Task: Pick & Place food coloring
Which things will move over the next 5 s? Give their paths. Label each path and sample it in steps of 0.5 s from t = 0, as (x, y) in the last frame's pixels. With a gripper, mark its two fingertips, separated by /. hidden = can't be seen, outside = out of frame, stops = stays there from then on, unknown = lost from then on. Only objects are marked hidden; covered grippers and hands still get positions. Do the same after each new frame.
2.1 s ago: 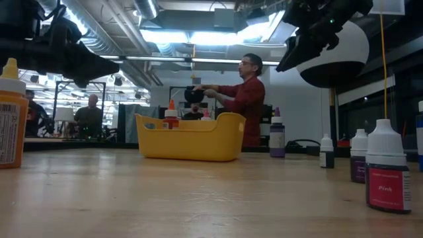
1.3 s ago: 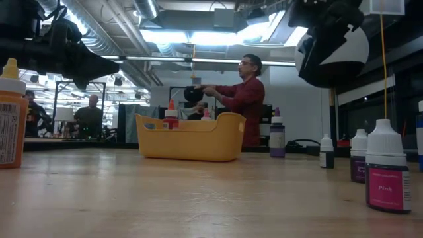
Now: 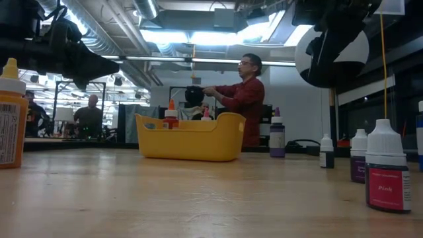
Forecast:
robot's right gripper: (319, 68)/(311, 80) (318, 70)/(309, 80) (324, 66)/(311, 79) (324, 66)/(310, 78) (325, 66)/(309, 78) (325, 66)/(310, 78) (317, 69)/(308, 81) (332, 61)/(322, 78) (335, 114)/(328, 121) (335, 129)/(328, 133) (324, 126)/(320, 132)

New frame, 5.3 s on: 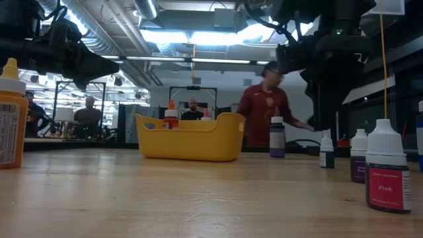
small dark green food coloring bottle: (327, 151) (327, 151) (327, 151) (326, 151) (311, 138) (278, 102) (239, 66) (212, 81) (204, 104) hidden hidden
robot's right gripper: (322, 126)/(318, 132) (324, 153)/(322, 153) (323, 155)/(322, 154) (323, 155)/(322, 154) (326, 152)/(325, 152) (273, 97)/(273, 98) (238, 63)/(238, 65) (206, 78)/(208, 80) (202, 110)/(204, 111) (203, 131)/(205, 132) (204, 141)/(206, 141)

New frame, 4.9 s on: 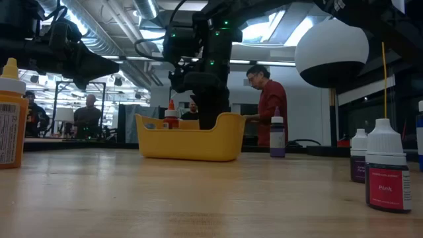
robot's right gripper: (202, 137)/(204, 137) (202, 144)/(204, 144) (200, 141)/(205, 141) (215, 102)/(218, 103) (236, 28)/(235, 31) outside outside/(358, 17) outside/(348, 5) (376, 53)/(328, 73) (394, 136)/(342, 143) (384, 136)/(335, 148)

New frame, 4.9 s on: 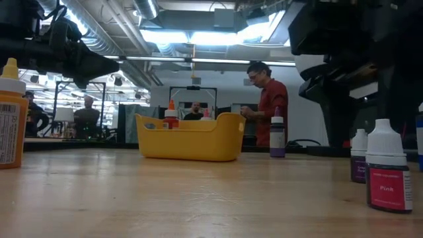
robot's right gripper: (384, 137)/(335, 148) (380, 144)/(341, 152) (375, 144)/(341, 151) (373, 143)/(340, 151) (381, 164)/(347, 167) (381, 170)/(348, 172) (381, 169)/(348, 172) (380, 163)/(347, 167) (374, 160)/(345, 163) (374, 154)/(347, 158) (364, 154)/(350, 156)

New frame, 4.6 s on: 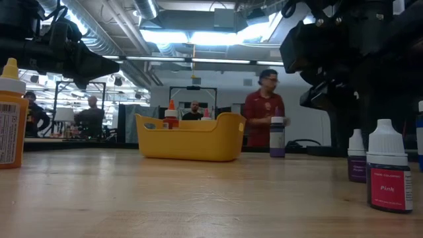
small purple food coloring bottle: (360, 157) (356, 157) (355, 157) (356, 157) (357, 157) (352, 157) (315, 125) (270, 90) (227, 72) (195, 63) (196, 58)
robot's right gripper: (371, 154)/(349, 158) (364, 153)/(349, 156) (363, 152)/(347, 155) (365, 151)/(348, 154) (372, 149)/(343, 155) (360, 151)/(343, 154) (343, 150)/(333, 151) (261, 69)/(257, 73) (215, 46)/(215, 49) (194, 60)/(195, 63) (195, 54)/(195, 57)

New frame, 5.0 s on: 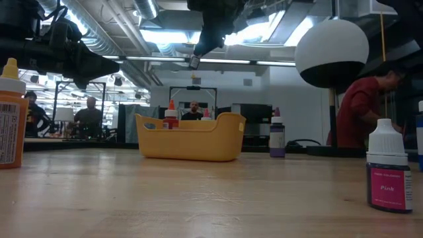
small purple food coloring bottle: (196, 58) (199, 60) (197, 70) (193, 103) hidden hidden hidden hidden hidden hidden hidden
robot's right gripper: (195, 54)/(195, 57) (199, 56)/(199, 59) (197, 64)/(196, 66) (191, 98)/(192, 100) (186, 130)/(187, 130) (186, 141)/(188, 141) (186, 141)/(187, 142) (185, 141)/(187, 142) (183, 126)/(186, 128) (198, 80)/(200, 84) (217, 20)/(216, 25)

